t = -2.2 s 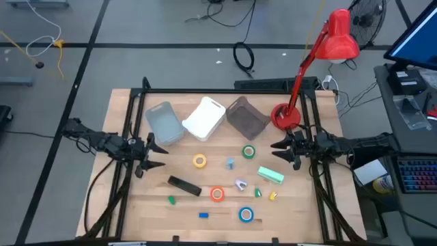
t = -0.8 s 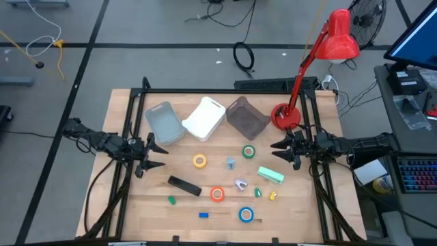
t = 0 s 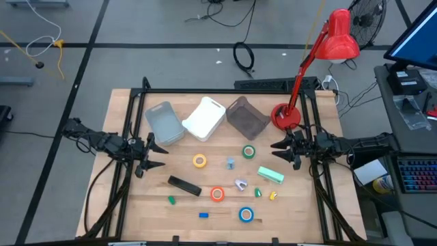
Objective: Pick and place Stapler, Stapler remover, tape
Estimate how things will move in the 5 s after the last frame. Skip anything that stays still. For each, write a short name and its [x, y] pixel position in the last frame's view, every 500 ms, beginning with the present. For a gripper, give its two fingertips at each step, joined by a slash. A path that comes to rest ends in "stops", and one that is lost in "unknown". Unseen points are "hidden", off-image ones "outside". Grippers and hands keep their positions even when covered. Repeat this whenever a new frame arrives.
robot's right gripper: [271, 155]/[270, 149] [270, 151]/[270, 148] [270, 147]/[270, 144] [276, 145]/[274, 141] [273, 171]/[274, 167] [278, 178]/[279, 177] [285, 180]/[285, 180] [282, 177]/[282, 177] [284, 172]/[284, 171] [281, 174]/[284, 167] [277, 176]/[279, 169]

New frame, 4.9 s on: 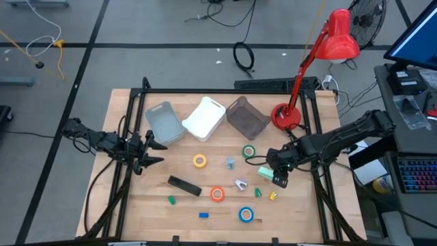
mint green stapler: [270, 175] [270, 175] [270, 175] [270, 175] [270, 176] [265, 160] [260, 144] [255, 128] [252, 118] [250, 114] [249, 113]
robot's right gripper: [276, 176]/[278, 169] [277, 180]/[279, 173] [278, 180]/[281, 175] [277, 180]/[279, 176] [278, 183]/[280, 179] [269, 181]/[270, 178] [256, 158]/[257, 155] [257, 138]/[260, 134] [256, 126]/[258, 123] [252, 120]/[255, 117] [252, 121]/[256, 118]

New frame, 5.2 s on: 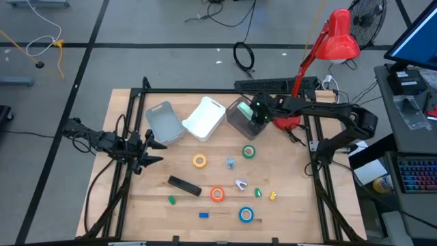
robot's right gripper: [253, 121]/[256, 118] [253, 123]/[257, 119] [254, 123]/[258, 120] [254, 124]/[258, 121] [253, 126]/[257, 122] [252, 125]/[257, 121] [252, 117]/[255, 113] [252, 113]/[255, 109] [254, 127]/[256, 123] [266, 134]/[268, 131] [265, 143]/[266, 140]

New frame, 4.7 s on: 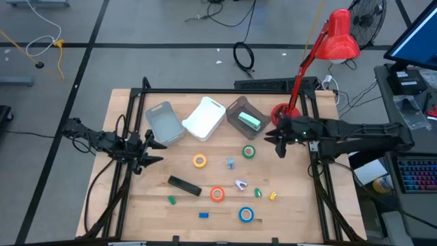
robot's left gripper: [167, 148]/[163, 159] [167, 148]/[163, 159] [167, 148]/[163, 159] [167, 148]/[164, 157] [171, 169]/[171, 179] [177, 178]/[175, 189] [175, 172]/[173, 183] [176, 172]/[173, 188] [176, 171]/[173, 189] [174, 173]/[170, 188] [177, 176]/[175, 188]

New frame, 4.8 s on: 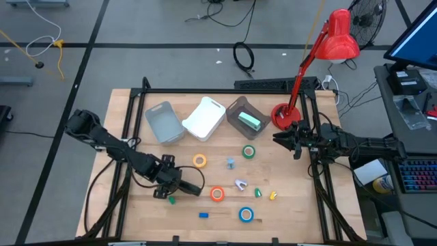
black stapler: [184, 186] [184, 185] [187, 183] [190, 179] [200, 167] [210, 156] [214, 153] stops
robot's left gripper: [174, 174]/[171, 186] [175, 179]/[172, 188] [174, 181]/[173, 187] [178, 175]/[177, 182] [186, 161]/[186, 168] [195, 153]/[196, 160] [200, 153]/[200, 160] [200, 152]/[200, 159] [201, 152]/[202, 159] [199, 151]/[200, 157] [199, 150]/[199, 157]
robot's right gripper: [273, 139]/[273, 136] [273, 139]/[273, 136] [273, 138]/[273, 136] [273, 136]/[272, 134] [262, 139]/[262, 136] [247, 143]/[246, 135] [234, 148]/[234, 136] [231, 152]/[230, 138] [226, 155]/[225, 141] [221, 154]/[220, 139] [218, 155]/[217, 139]

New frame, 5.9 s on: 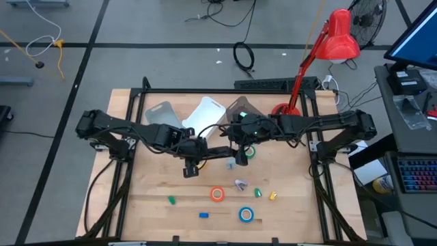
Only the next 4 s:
black stapler: [215, 153] [215, 153] [216, 153] [216, 153] [216, 153] [217, 152] [217, 151] [223, 136] [237, 115]
robot's left gripper: [200, 152]/[201, 159] [201, 152]/[202, 159] [202, 153]/[202, 159] [202, 152]/[202, 159] [202, 153]/[202, 159] [202, 152]/[203, 160] [195, 146]/[196, 161] [185, 139]/[190, 153] [183, 147]/[189, 159]
robot's right gripper: [222, 152]/[222, 137] [225, 154]/[225, 139] [223, 156]/[223, 142] [222, 155]/[222, 144] [222, 155]/[222, 149] [222, 154]/[222, 148] [225, 153]/[225, 147] [229, 140]/[230, 134] [241, 112]/[243, 107]

